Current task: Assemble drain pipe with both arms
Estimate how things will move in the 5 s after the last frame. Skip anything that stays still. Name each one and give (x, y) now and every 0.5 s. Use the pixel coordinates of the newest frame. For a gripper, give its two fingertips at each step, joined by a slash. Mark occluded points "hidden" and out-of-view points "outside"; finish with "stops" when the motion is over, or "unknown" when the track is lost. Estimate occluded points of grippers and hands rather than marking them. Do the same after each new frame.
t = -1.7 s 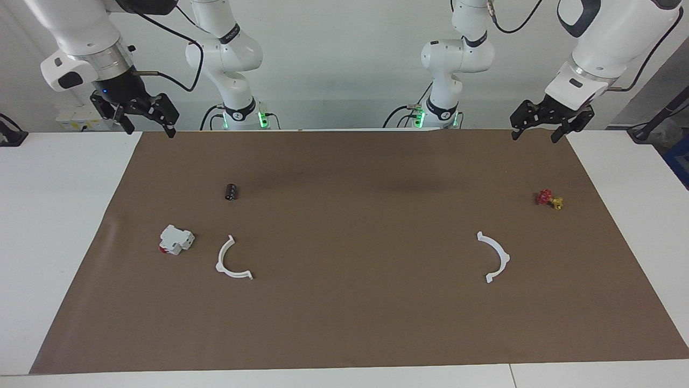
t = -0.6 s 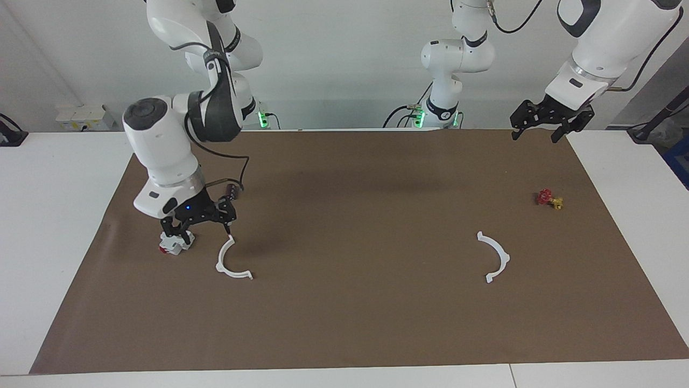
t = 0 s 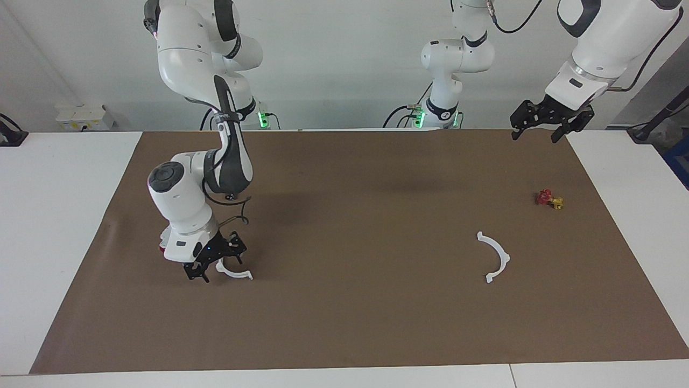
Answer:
white half-ring pipe clamp: (231, 259) (230, 261) (239, 261) (290, 246) (337, 230) (346, 228) stops
robot's left gripper: (517, 137)/(554, 139) (517, 137)/(554, 139) (517, 137)/(554, 139) (517, 137)/(554, 139) (513, 135)/(549, 137) (515, 149)/(550, 151) (516, 195)/(549, 195) (508, 239)/(539, 239) (507, 261)/(534, 261) (498, 261)/(519, 261) (501, 262)/(507, 261)
robot's right gripper: (208, 280)/(238, 263) (214, 279)/(231, 268) (223, 275)/(229, 272) (293, 249)/(299, 247) (325, 239)/(330, 237) (336, 237)/(341, 235) (336, 236)/(347, 233) (302, 233)/(334, 227) (204, 198)/(241, 201) (145, 143)/(184, 147) (136, 135)/(176, 140)

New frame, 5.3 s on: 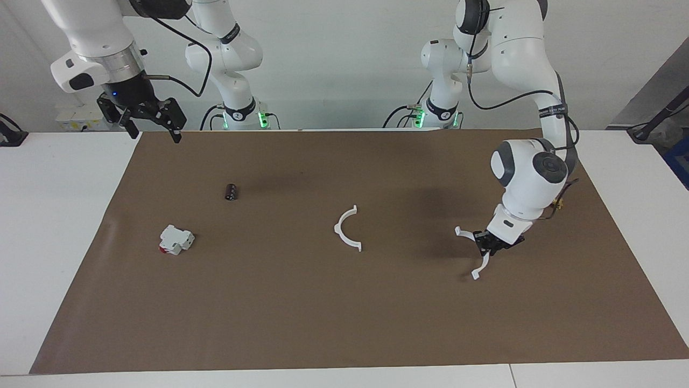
white half-ring pipe clamp: (474, 251) (415, 241) (382, 232) (376, 232) (372, 230) stops
robot's left gripper: (484, 254)/(490, 253) (422, 243)/(429, 243) (389, 234)/(395, 234) (382, 236)/(388, 236) (378, 234)/(384, 234) (375, 232)/(382, 233) (374, 231)/(380, 232) (374, 231)/(380, 232) (364, 230)/(387, 232) (380, 221)/(410, 223) (445, 201)/(477, 203)

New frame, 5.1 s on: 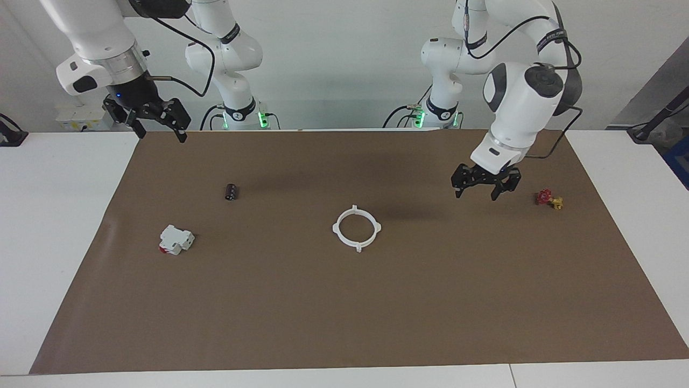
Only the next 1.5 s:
robot's left gripper: (460, 195)/(493, 197) (510, 163)/(547, 165) (520, 138)/(558, 140) (511, 135)/(547, 136)

